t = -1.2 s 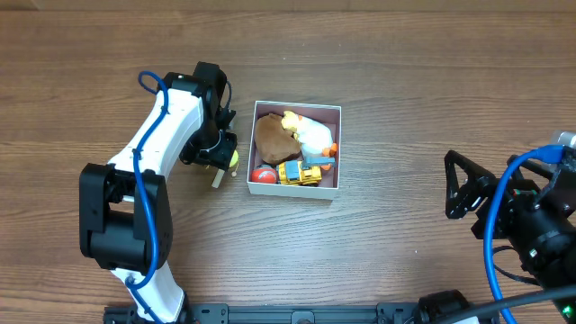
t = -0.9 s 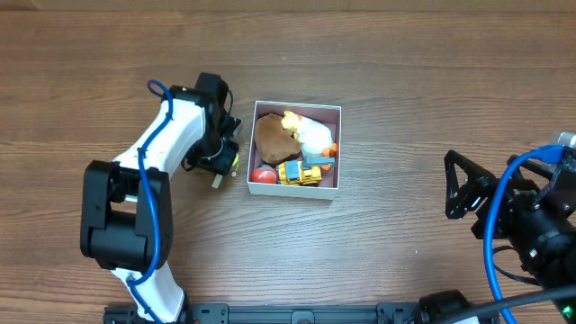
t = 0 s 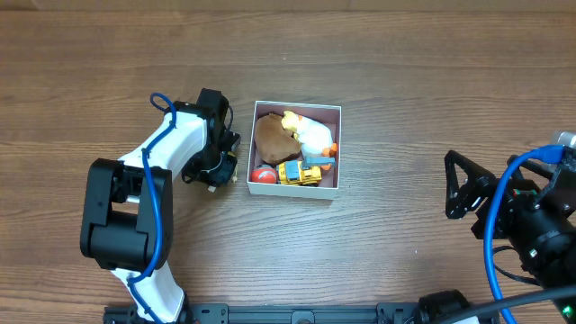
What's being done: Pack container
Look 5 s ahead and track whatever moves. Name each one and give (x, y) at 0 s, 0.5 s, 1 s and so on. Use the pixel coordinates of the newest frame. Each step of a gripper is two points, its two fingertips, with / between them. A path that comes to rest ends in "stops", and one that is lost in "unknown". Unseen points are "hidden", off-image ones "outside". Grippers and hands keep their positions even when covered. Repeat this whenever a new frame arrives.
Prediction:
yellow rattle drum with wooden handle: (226, 166) (274, 132) (309, 145) (299, 155) (293, 160) stops
robot's left gripper: (215, 184)/(216, 184) (220, 124)/(221, 125) (284, 156)/(285, 157) (266, 156)/(281, 185) (268, 123)/(296, 158) (122, 112)/(187, 121) (34, 214)/(114, 199) stops
robot's right gripper: (449, 155)/(508, 158) (449, 155)/(508, 158) (449, 155)/(508, 158) (449, 155)/(508, 158) (449, 155)/(508, 158) (449, 155)/(508, 158) (453, 150)/(513, 154) (450, 162)/(510, 166) (452, 162)/(512, 167) (465, 166)/(518, 181) (433, 195)/(477, 209)

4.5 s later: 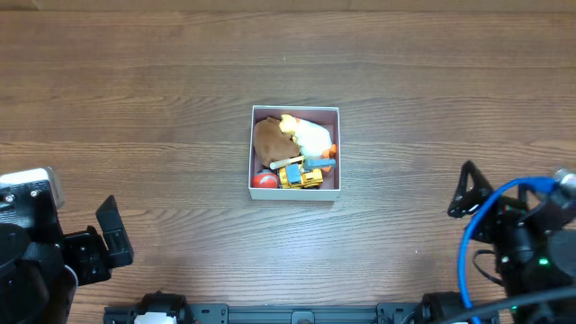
robot's left gripper: (33, 216)/(113, 201) (32, 216)/(113, 201) (32, 216)/(113, 201) (32, 216)/(113, 201) (32, 216)/(113, 201) (32, 217)/(113, 202) (63, 148)/(132, 133) (117, 186)/(169, 175) (132, 195)/(179, 185) stops
robot's right gripper: (465, 166)/(518, 181) (433, 195)/(477, 209) (428, 189)/(469, 201) (426, 182)/(466, 194) stops

